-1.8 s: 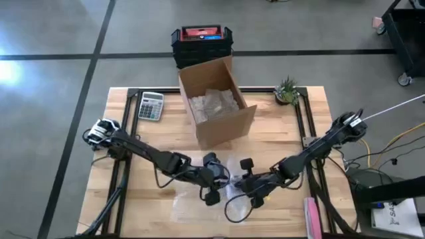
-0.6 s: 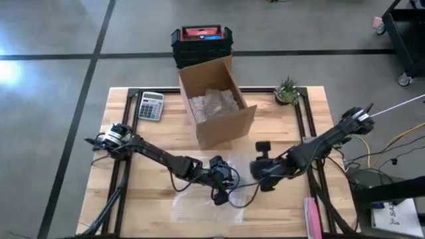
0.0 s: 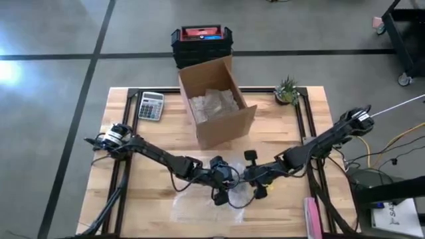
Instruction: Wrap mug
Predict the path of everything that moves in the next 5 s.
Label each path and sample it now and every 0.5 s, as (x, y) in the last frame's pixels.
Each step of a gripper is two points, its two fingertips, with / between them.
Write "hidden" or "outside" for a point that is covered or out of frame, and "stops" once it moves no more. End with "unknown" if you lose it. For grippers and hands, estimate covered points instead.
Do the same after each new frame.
left gripper: (230, 184)/(228, 177) (227, 183)/(226, 175) (230, 183)/(229, 176) (232, 184)/(230, 176) (232, 184)/(230, 177) (230, 185)/(229, 177) (226, 187)/(227, 177) (236, 185)/(235, 175) (234, 185)/(232, 174) (211, 185)/(207, 174) (201, 184)/(197, 172)
right gripper: (245, 182)/(242, 174) (234, 186)/(232, 183) (235, 186)/(233, 183) (242, 184)/(238, 175) (243, 185)/(239, 174) (239, 187)/(235, 179) (236, 185)/(234, 181) stops

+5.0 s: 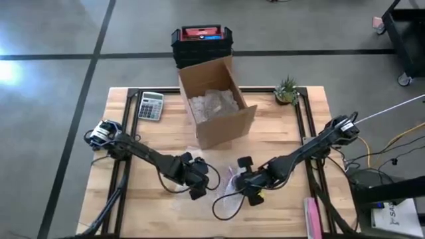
clear bubble wrap sheet: (209, 183) (209, 183) (210, 183) (209, 182) (211, 182) (219, 183) (225, 185) (225, 185) (224, 185) (221, 185) (219, 185)
purple mug: (236, 181) (236, 181) (235, 180) (233, 180) (232, 180) (232, 180) hidden hidden hidden (226, 181) (224, 181)
left gripper: (201, 184)/(197, 172) (188, 180)/(184, 169) (187, 175)/(185, 171) (187, 174)/(185, 171) (191, 175)/(190, 172) (213, 176)/(212, 174) (233, 182)/(232, 179) (233, 182)/(232, 179) (228, 182)/(227, 176) (214, 187)/(211, 177) (202, 189)/(200, 180)
right gripper: (236, 183)/(234, 179) (236, 183)/(234, 179) (235, 183)/(233, 179) (231, 184)/(229, 180) (230, 184)/(228, 180) (231, 184)/(228, 180) (232, 184)/(230, 179) (238, 183)/(233, 173) (231, 184)/(228, 176) (228, 180)/(226, 175) (225, 179)/(224, 176)

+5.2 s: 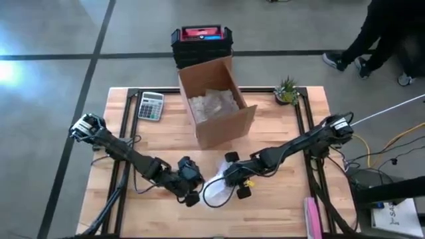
left gripper: (199, 189)/(197, 181) (212, 183)/(211, 180) (215, 182)/(215, 179) (218, 181)/(218, 178) (220, 181)/(220, 177) (216, 181)/(215, 174) (212, 181)/(211, 171) (195, 190)/(193, 181) (211, 181)/(211, 179) (222, 180)/(222, 177) (222, 180)/(222, 177)
right gripper: (224, 180)/(222, 177) (222, 179)/(220, 174) (227, 176)/(225, 169) (232, 173)/(229, 164) (235, 171)/(233, 160) (233, 173)/(231, 166) (230, 175)/(228, 171) stops

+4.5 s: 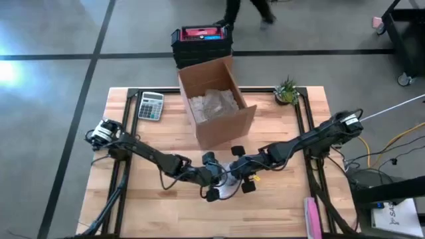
left gripper: (222, 180)/(222, 177) (222, 180)/(222, 177) (222, 180)/(222, 177) (222, 180)/(222, 177) (222, 182)/(222, 175) (217, 182)/(216, 174) (211, 183)/(210, 173) (209, 185)/(208, 175) (208, 188)/(207, 179) (210, 188)/(208, 181) (215, 185)/(214, 180)

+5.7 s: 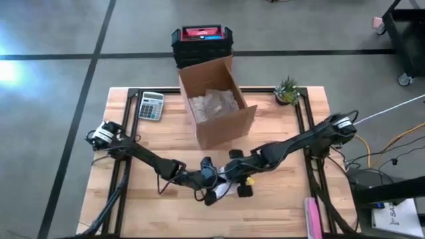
clear bubble wrap sheet: (222, 183) (217, 184) (212, 184) (213, 185) (216, 185) (218, 183) (221, 180) stops
left gripper: (222, 181)/(222, 179) (216, 180)/(216, 177) (212, 178)/(211, 175) (214, 181)/(213, 177) stops
right gripper: (226, 179)/(224, 173) (220, 181)/(218, 176) (214, 181)/(213, 177) (215, 182)/(213, 178) (217, 182)/(215, 177) (223, 180)/(219, 171) (236, 177)/(232, 166) (239, 177)/(235, 167) (235, 177)/(232, 170) (238, 173)/(235, 164) (233, 175)/(230, 167)

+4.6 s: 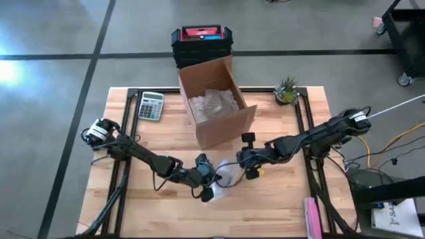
clear bubble wrap sheet: (222, 180) (221, 180) (220, 181) (218, 184) (218, 184) (218, 183) (217, 185) (214, 186) stops
purple mug: (224, 180) (224, 180) (223, 181) hidden hidden hidden hidden hidden hidden hidden (215, 183)
left gripper: (217, 180)/(216, 177) (217, 180)/(216, 177) (217, 180)/(215, 176) (216, 183)/(214, 175) (217, 185)/(216, 177) (218, 185)/(217, 179) (217, 186)/(216, 181) (217, 187)/(215, 181) (216, 186)/(214, 179) (208, 188)/(206, 178) (200, 192)/(197, 183)
right gripper: (239, 172)/(236, 163) (232, 176)/(229, 168) (225, 179)/(222, 172) (221, 182)/(218, 176) (221, 180)/(218, 174) (224, 175)/(220, 166) (225, 181)/(220, 172) (223, 185)/(219, 177) (222, 185)/(220, 180) stops

